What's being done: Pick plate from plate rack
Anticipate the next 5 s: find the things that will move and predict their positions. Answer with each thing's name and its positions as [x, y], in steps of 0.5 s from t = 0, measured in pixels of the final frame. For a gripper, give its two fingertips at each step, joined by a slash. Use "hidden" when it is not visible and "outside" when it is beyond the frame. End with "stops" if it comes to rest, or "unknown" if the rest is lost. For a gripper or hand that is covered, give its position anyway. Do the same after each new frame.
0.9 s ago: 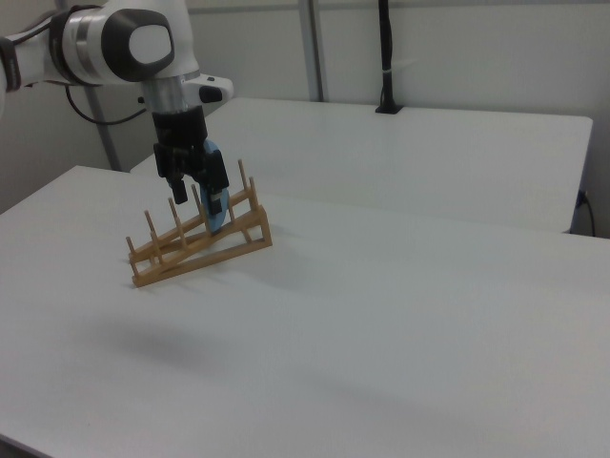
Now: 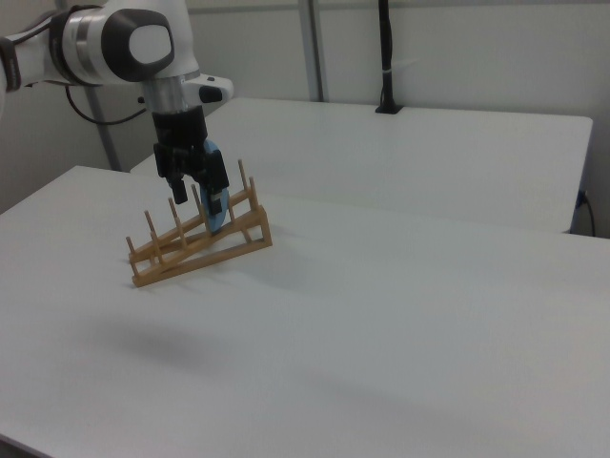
blue plate: [213, 186] [213, 186] [213, 186] [213, 186] [213, 186] [213, 186] [213, 186] [213, 183] [212, 178] [215, 157] [222, 124]
black robot gripper: [181, 202]/[216, 213] [192, 200]/[227, 210] [193, 167]/[233, 165] [202, 166]/[232, 160] [211, 166]/[230, 156] [211, 162]/[225, 155] [209, 164]/[225, 156] [210, 164]/[223, 157] [214, 161]/[221, 158] [220, 147]/[224, 145] [227, 123]/[231, 120]

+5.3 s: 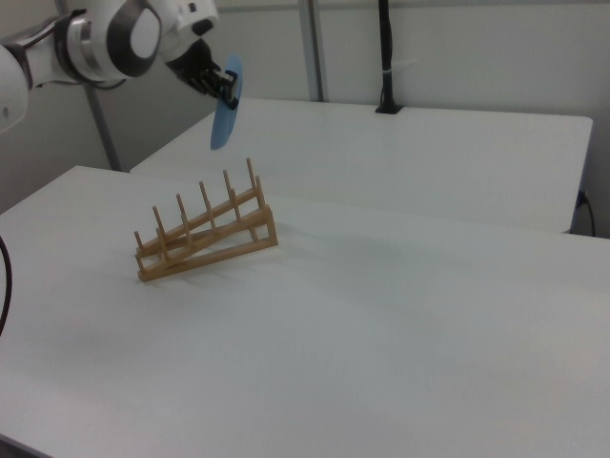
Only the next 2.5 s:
blue plate: [227, 103] [237, 188] [248, 273] [256, 341] [261, 349] [265, 357]
black robot gripper: [233, 107]/[236, 104] [254, 190]/[258, 192] [275, 274]/[280, 280] [283, 327]/[292, 336] [249, 279]/[275, 287] [215, 232]/[257, 239]

